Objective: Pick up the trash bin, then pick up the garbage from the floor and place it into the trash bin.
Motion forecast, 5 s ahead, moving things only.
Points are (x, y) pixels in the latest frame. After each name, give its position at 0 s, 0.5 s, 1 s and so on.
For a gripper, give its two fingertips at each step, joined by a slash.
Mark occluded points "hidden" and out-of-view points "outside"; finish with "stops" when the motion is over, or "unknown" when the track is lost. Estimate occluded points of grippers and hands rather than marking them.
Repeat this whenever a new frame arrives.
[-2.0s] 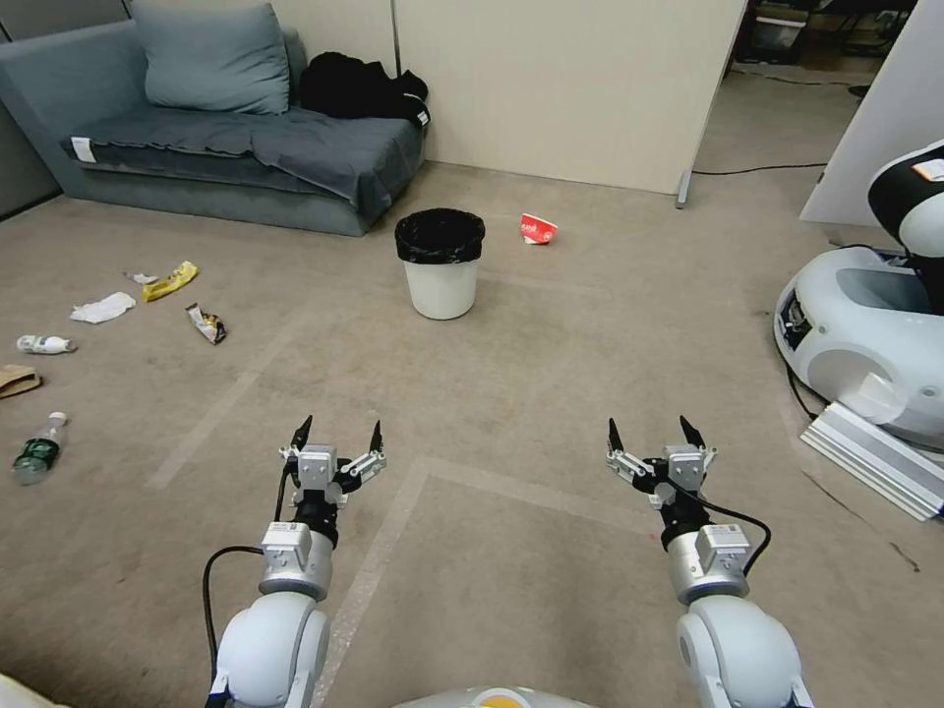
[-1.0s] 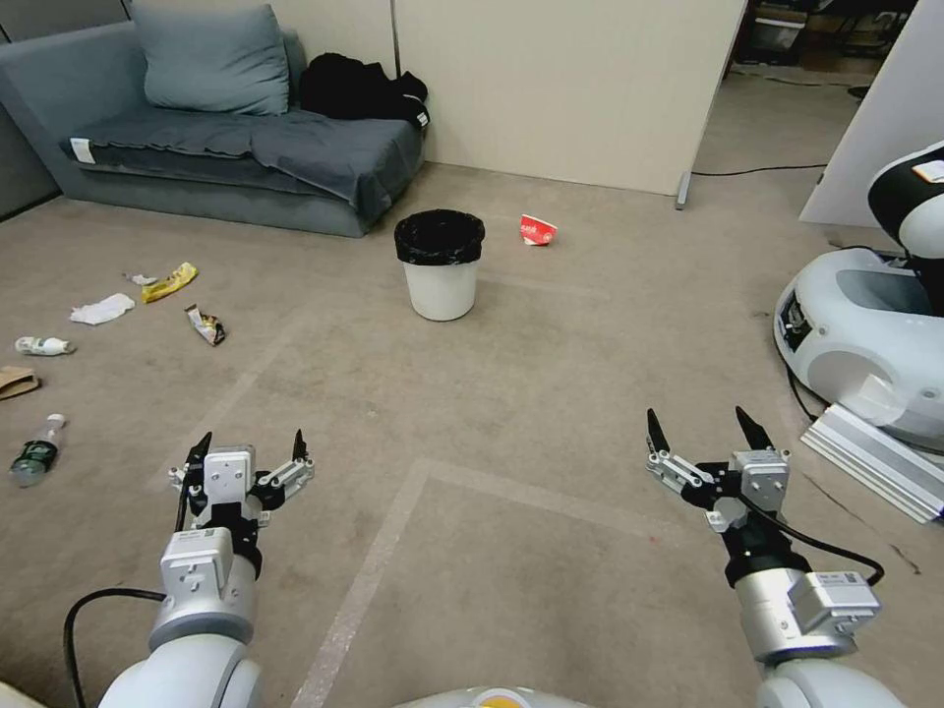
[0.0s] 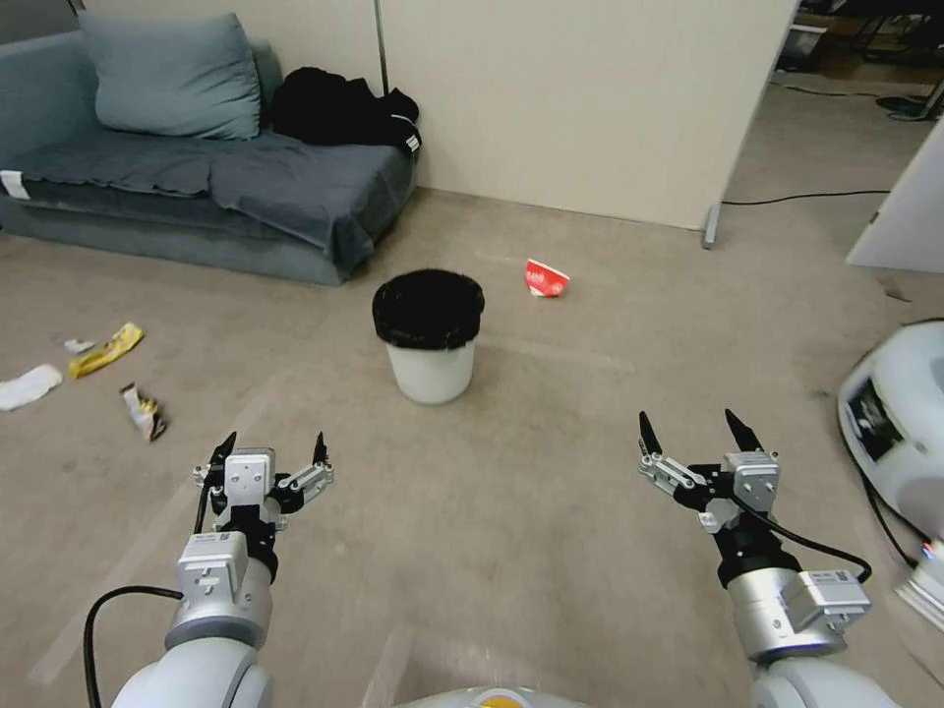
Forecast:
white trash bin with black liner: (428, 333) (420, 417) (415, 470) (413, 491) (413, 491) (413, 491) (411, 491) (413, 493) (405, 497) (392, 501) (383, 505)
crushed red paper bowl: (546, 280) (559, 333) (564, 365) (566, 378) stops
silver and gold snack wrapper: (143, 413) (78, 515) (36, 580) (19, 606) stops
yellow snack wrapper: (108, 351) (46, 426) (13, 471) (0, 488) stops
robot's left gripper: (235, 437)/(320, 435) (235, 438)/(321, 436) (236, 440)/(322, 438) (290, 465)/(365, 461) (288, 464)/(357, 456) (299, 481)/(360, 470) (318, 485)/(357, 477) (340, 488)/(348, 486) (345, 495)/(348, 495) (308, 453)/(310, 453) (293, 469)/(296, 468)
robot's right gripper: (726, 414)/(643, 416) (727, 413)/(643, 415) (726, 408)/(642, 412) (725, 404)/(641, 411) (712, 406)/(630, 416) (711, 410)/(629, 421) (710, 415)/(629, 426) (715, 405)/(632, 417) (723, 397)/(639, 407) (728, 387)/(642, 395) (712, 404)/(629, 414)

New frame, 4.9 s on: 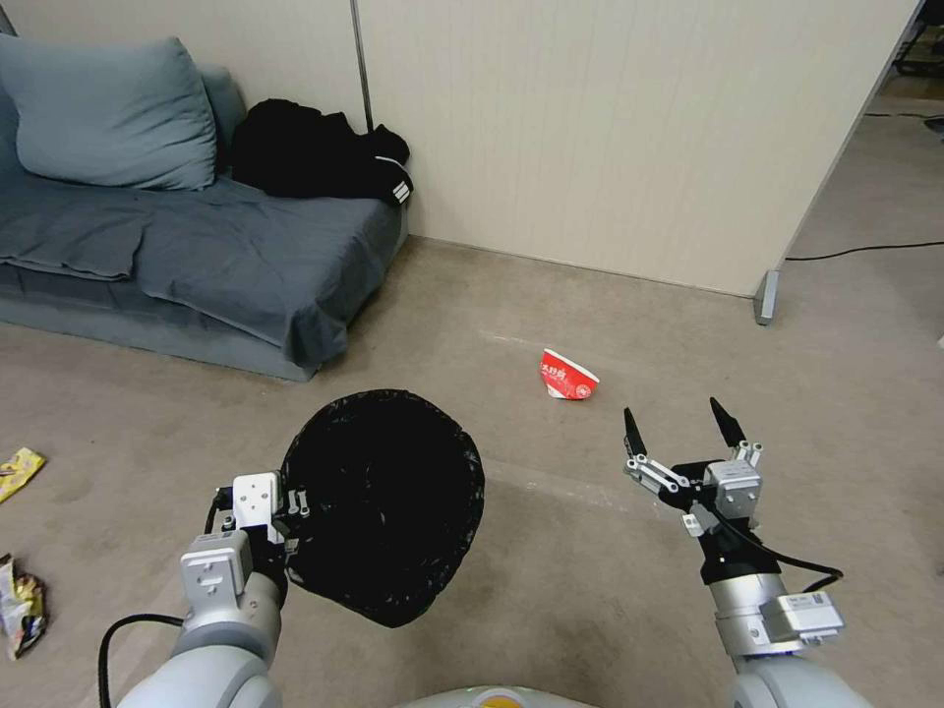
white trash bin with black liner: (382, 504) (388, 507) (394, 509) (397, 510) (398, 510) (397, 515) (394, 524) (396, 526) (398, 532) stops
crushed red paper bowl: (566, 378) (571, 402) (575, 427) (577, 443) stops
robot's left gripper: (290, 469)/(293, 468) (302, 471)/(305, 471) (304, 472)/(307, 472) (305, 472)/(308, 472) (312, 465)/(315, 465) (307, 483)/(309, 482) (304, 486)/(307, 486) (306, 490)/(309, 490) (310, 493)/(313, 492) stops
robot's right gripper: (711, 402)/(628, 412) (711, 403)/(628, 413) (704, 405)/(622, 416) (706, 401)/(623, 414) (688, 384)/(614, 402) (602, 412)/(555, 434) (577, 448)/(543, 476) (603, 421)/(567, 445) (613, 437)/(576, 459) (609, 431)/(578, 446) (597, 438)/(586, 443)

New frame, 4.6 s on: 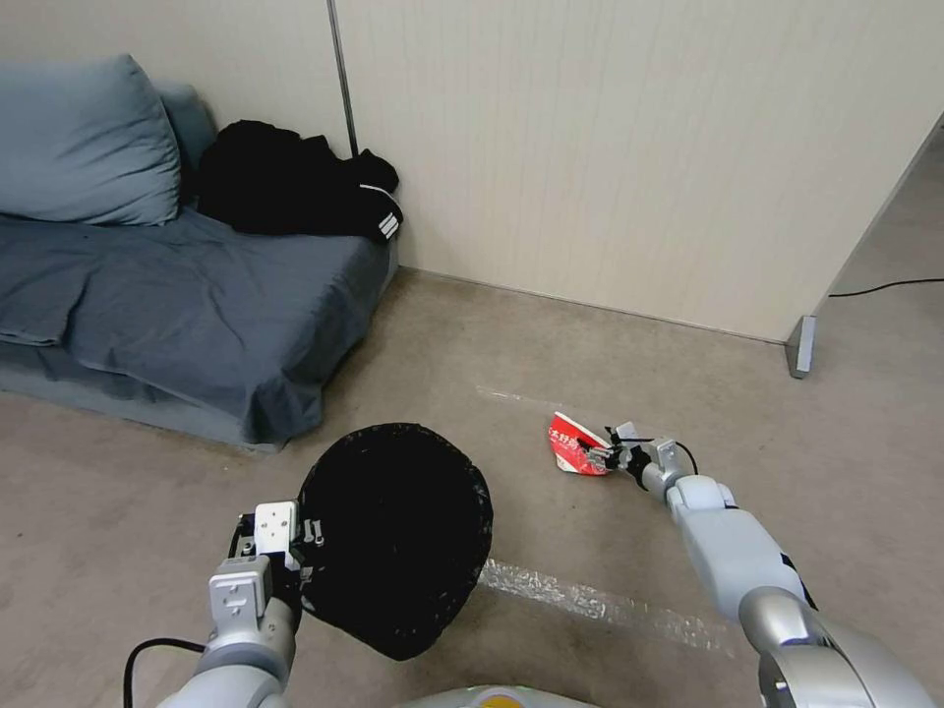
white trash bin with black liner: (395, 537) (400, 535) (401, 537) (404, 530) (407, 526) (412, 527) (417, 528) (414, 530) (402, 526) stops
crushed red paper bowl: (578, 447) (577, 451) (572, 457) (558, 373) (502, 382) (425, 485) (415, 520) (403, 537) (385, 532) stops
robot's left gripper: (306, 500)/(308, 499) (313, 496)/(315, 496) (312, 497)/(315, 497) (312, 490)/(315, 490) (323, 486)/(326, 486) (329, 486)/(331, 486) (332, 488)/(335, 488) (332, 488)/(335, 488) (312, 482)/(314, 482) (307, 482)/(310, 482) (304, 488)/(307, 488)
robot's right gripper: (607, 429)/(579, 442) (595, 442)/(587, 445) (588, 454)/(588, 454) (594, 397)/(594, 397) (529, 356)/(529, 356) (452, 493)/(452, 494) (440, 482)/(430, 494) (448, 462)/(412, 507) (546, 366)/(474, 413) (595, 411)/(524, 436) (592, 415)/(522, 437)

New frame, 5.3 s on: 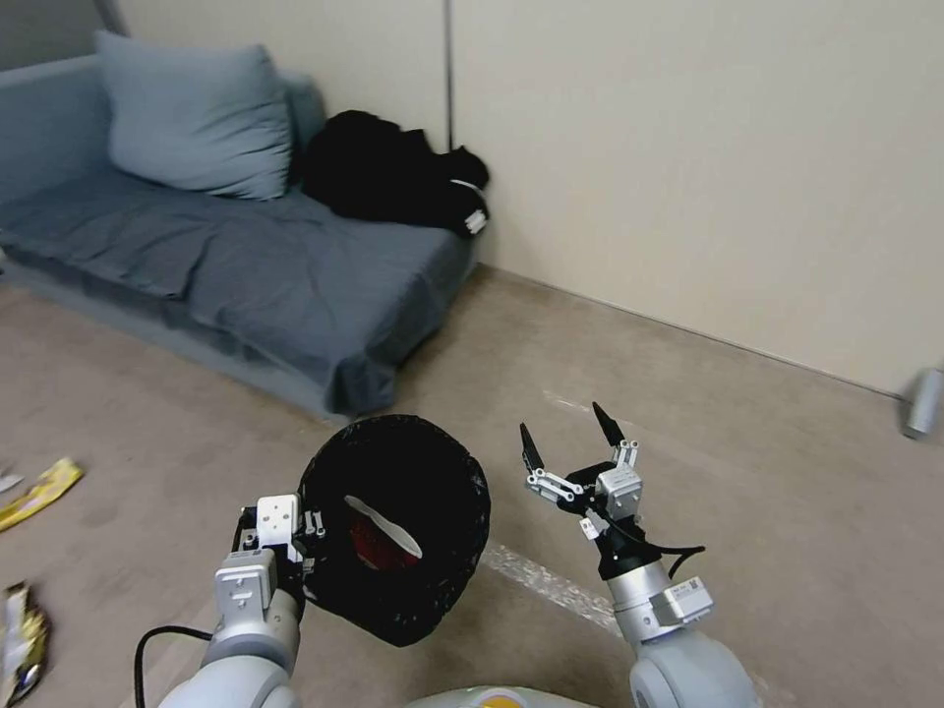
silver and gold snack wrapper: (22, 645) (139, 547) (250, 465) (348, 421) (436, 400) (491, 398) (491, 404) (492, 441) (492, 512) (492, 528) (491, 530)
yellow snack wrapper: (34, 497) (157, 426) (277, 365) (383, 337) (480, 328) (544, 330) (545, 335) (549, 361) (556, 412) (558, 423) (559, 425)
robot's left gripper: (305, 491)/(308, 490) (303, 494)/(306, 494) (300, 491)/(303, 491) (301, 493)/(303, 493) (302, 493)/(305, 493) (302, 493)/(305, 493) (299, 491)/(302, 491) (297, 490)/(299, 489) (295, 489)/(298, 489) (291, 490)/(294, 490) (287, 489)/(289, 489)
robot's right gripper: (594, 407)/(524, 428) (591, 402)/(521, 424) (580, 410)/(511, 434) (570, 415)/(502, 441) (569, 415)/(501, 442) (570, 418)/(501, 445) (571, 419)/(503, 446) (571, 419)/(503, 446) (568, 419)/(501, 446) (566, 428)/(502, 450) (550, 500)/(496, 506)

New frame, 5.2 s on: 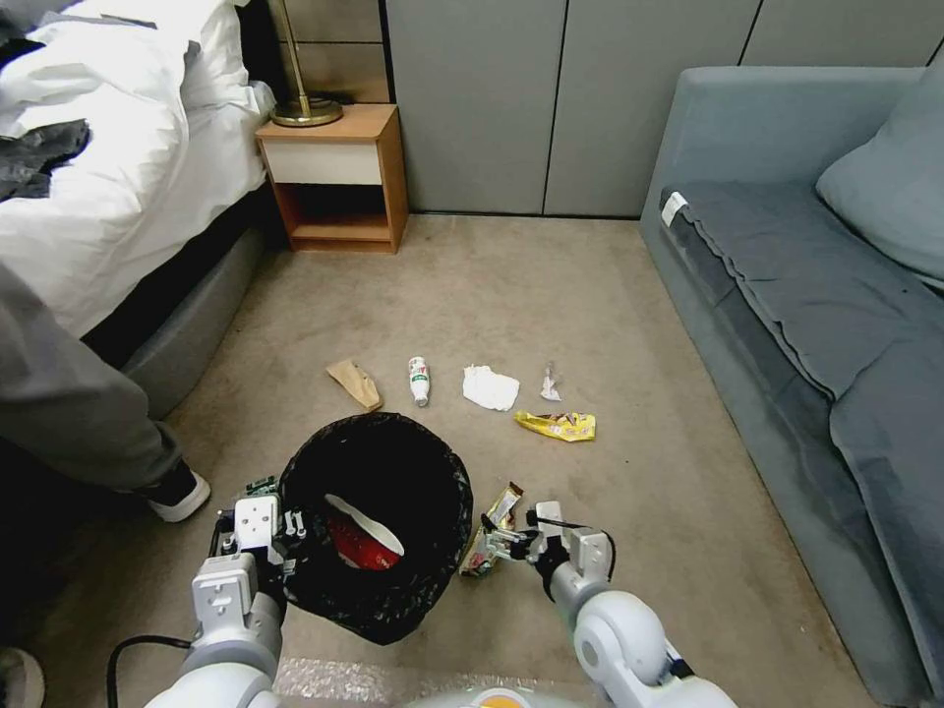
white trash bin with black liner: (375, 525) (376, 531) (379, 535) (379, 535) (380, 535) (385, 534) (389, 532) (395, 537) (399, 538) (395, 534) (391, 531)
crushed red paper bowl: (363, 534) (362, 541) (364, 544) (364, 544) (365, 544) (370, 543) (375, 541) (382, 546) (386, 547) (382, 543) (378, 541)
silver and gold snack wrapper: (491, 531) (491, 531) (492, 531) (495, 530) (490, 525) (456, 510) (422, 494) (386, 537) (383, 539) stops
robot's left gripper: (285, 491)/(287, 491) (285, 497)/(288, 497) (288, 501)/(291, 501) (288, 506)/(291, 506) (288, 500)/(291, 500) (296, 497)/(299, 496) (301, 496)/(303, 496) (307, 499)/(310, 499) (311, 500)/(314, 500) (309, 498)/(311, 497) (303, 495)/(306, 495)
robot's right gripper: (533, 514)/(482, 519) (526, 519)/(479, 525) (522, 510)/(494, 513) (503, 511)/(500, 511) (510, 503)/(510, 503) (513, 370)/(512, 370) (406, 442)/(406, 442) (371, 484)/(370, 484) (383, 459)/(367, 479) (403, 432)/(359, 489) (531, 369)/(459, 414)

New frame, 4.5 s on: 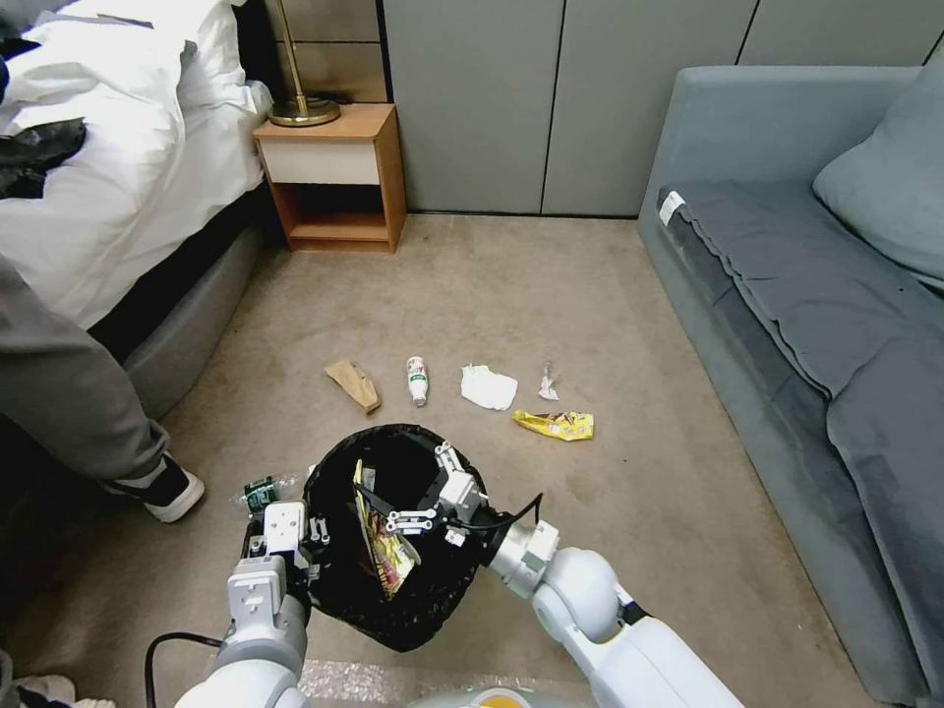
yellow snack wrapper: (556, 426) (556, 426) (556, 426) (556, 430) (558, 448) (570, 512) (578, 559) (579, 566) (572, 564) (563, 563) (555, 562)
robot's right gripper: (403, 432)/(359, 489) (531, 369)/(459, 414) (646, 412)/(573, 426) (660, 420)/(590, 428) (659, 415)/(589, 425) (652, 417)/(583, 427) (631, 413)/(565, 436) (580, 466)/(550, 516) (587, 510)/(569, 561) (578, 530)/(562, 580) (571, 538)/(553, 584)

